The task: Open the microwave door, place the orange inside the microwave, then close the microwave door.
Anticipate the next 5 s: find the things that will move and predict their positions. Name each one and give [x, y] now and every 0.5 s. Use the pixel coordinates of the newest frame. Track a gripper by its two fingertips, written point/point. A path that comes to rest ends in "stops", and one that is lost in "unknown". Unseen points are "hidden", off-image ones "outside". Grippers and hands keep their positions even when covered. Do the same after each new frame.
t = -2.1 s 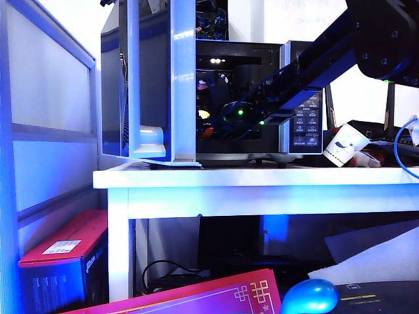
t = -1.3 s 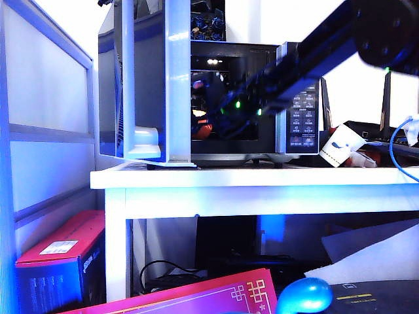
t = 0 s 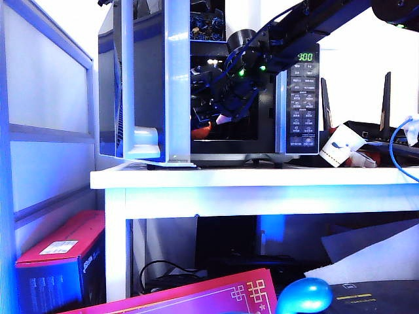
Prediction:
black microwave door: [144, 81] [144, 81] [144, 81] [142, 81] [140, 81] [138, 81] [128, 79] [139, 80] [144, 80] [144, 80] [153, 80]
right gripper: [189, 130]/[217, 124] [200, 121]/[226, 117] [192, 122]/[218, 120] [192, 126]/[218, 125] [196, 129]/[224, 127] [199, 119]/[226, 118] [202, 113]/[229, 113] [221, 77]/[246, 78] [239, 9]/[272, 7] outside outside

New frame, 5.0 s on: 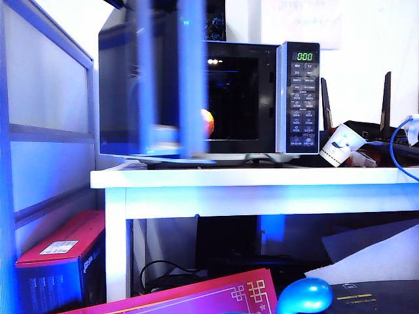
black microwave door: [153, 80] [187, 81] [196, 87] [198, 91] [197, 93] stops
left gripper: [120, 9]/[125, 7] [169, 10]/[173, 8] [206, 34]/[210, 31] [215, 47]/[220, 46] [213, 62]/[219, 60] [213, 63]/[219, 62] outside outside outside outside outside

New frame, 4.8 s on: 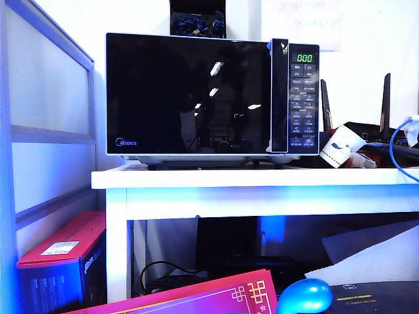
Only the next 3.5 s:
left gripper: outside [62, 86]/[64, 81] [50, 129]/[53, 122] [41, 165]/[44, 156] [32, 129]/[34, 122] outside outside outside

